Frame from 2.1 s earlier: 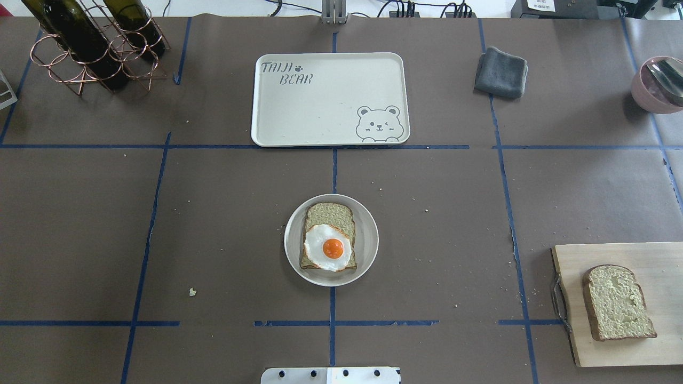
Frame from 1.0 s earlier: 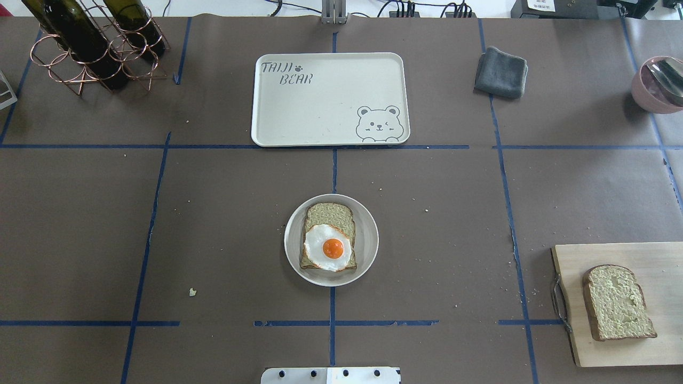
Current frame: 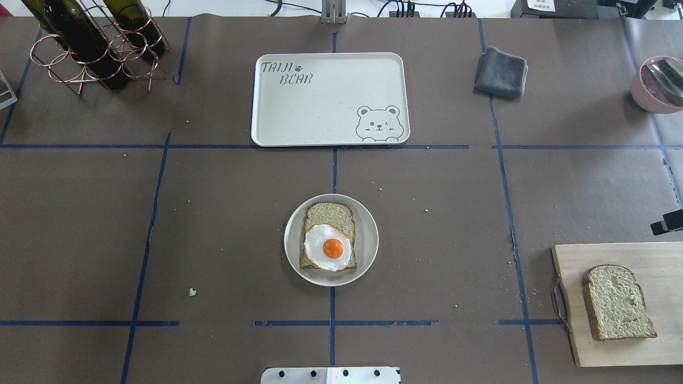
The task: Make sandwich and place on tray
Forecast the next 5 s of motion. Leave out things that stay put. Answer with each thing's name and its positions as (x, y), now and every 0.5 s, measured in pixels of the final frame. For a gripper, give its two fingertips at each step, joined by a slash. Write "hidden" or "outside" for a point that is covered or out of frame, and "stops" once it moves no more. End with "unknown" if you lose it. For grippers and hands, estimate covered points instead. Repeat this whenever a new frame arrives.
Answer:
bread slice: (618, 304) (618, 304) (618, 304) (618, 304) (619, 304) (619, 304) (610, 305) (607, 305) (594, 286) (531, 240) (434, 215)
robot's right gripper: (654, 231)/outside (631, 258)/(667, 258) (640, 283)/(673, 280) (638, 295)/(668, 294) (625, 301)/(648, 299) (627, 301)/(636, 300) (628, 302)/(633, 301) (629, 301)/(631, 301) (627, 281)/(628, 281) (554, 231)/(555, 231) (441, 193)/(443, 194)

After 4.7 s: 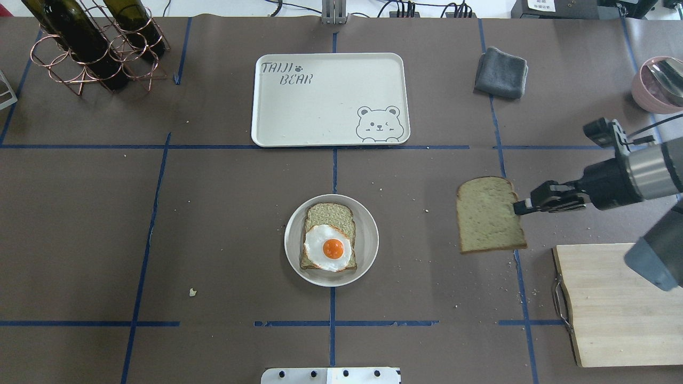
bread slice: (490, 215) (409, 214) (333, 215) (322, 230) (322, 235) stops
robot's left gripper: outside outside outside outside outside outside outside outside (63, 193)/(95, 189) (209, 246)/(237, 239) (262, 250)/(283, 245)
robot's right gripper: (515, 211)/(516, 211) (409, 192)/(411, 193) (357, 208)/(359, 209) (344, 224)/(346, 225) (345, 229)/(347, 230) (348, 229)/(350, 230) (343, 226)/(361, 234) (370, 198)/(400, 218) (469, 169)/(497, 192) (558, 177)/(586, 193) (583, 182)/(611, 196)

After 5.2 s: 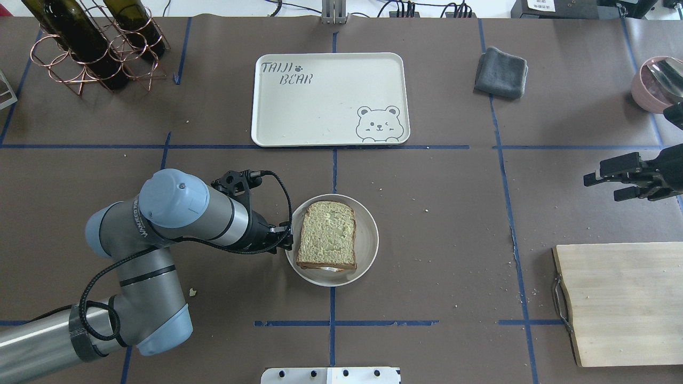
bread slice: (327, 236) (327, 236) (329, 233) (336, 224) (346, 193) (351, 138) (340, 99) stops
round white plate: (331, 240) (331, 240) (333, 237) (339, 229) (348, 199) (350, 143) (339, 102) stops
bread slice: (329, 237) (329, 237) (331, 234) (338, 227) (348, 198) (351, 143) (340, 103) stops
fried egg: (328, 247) (328, 247) (330, 244) (338, 236) (349, 205) (355, 148) (344, 106) stops
robot's left gripper: (272, 250)/(288, 246) (281, 250)/(290, 248) (284, 249)/(291, 248) (292, 246)/(294, 245) (306, 228)/(308, 227) (323, 165)/(324, 163) (312, 128)/(313, 127) (311, 127)/(312, 124) (297, 130)/(305, 120) (233, 154)/(244, 146) (69, 162)/(89, 163)
robot's right gripper: (585, 182)/(613, 196) (585, 185)/(614, 199) (586, 188)/(615, 201) (586, 189)/(615, 202) (588, 190)/(616, 204) (596, 197)/(624, 211) (599, 200)/(627, 213) (600, 201)/(628, 214) (600, 202)/(628, 214) (605, 199)/(634, 212) (631, 198)/(662, 206)

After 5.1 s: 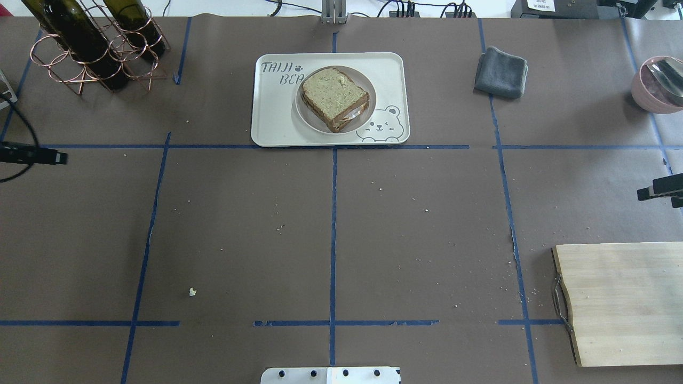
robot's left gripper: (42, 157)/(66, 159) outside outside outside outside outside outside outside outside outside outside
robot's right gripper: (638, 197)/(670, 204) outside outside outside outside outside outside outside outside outside outside

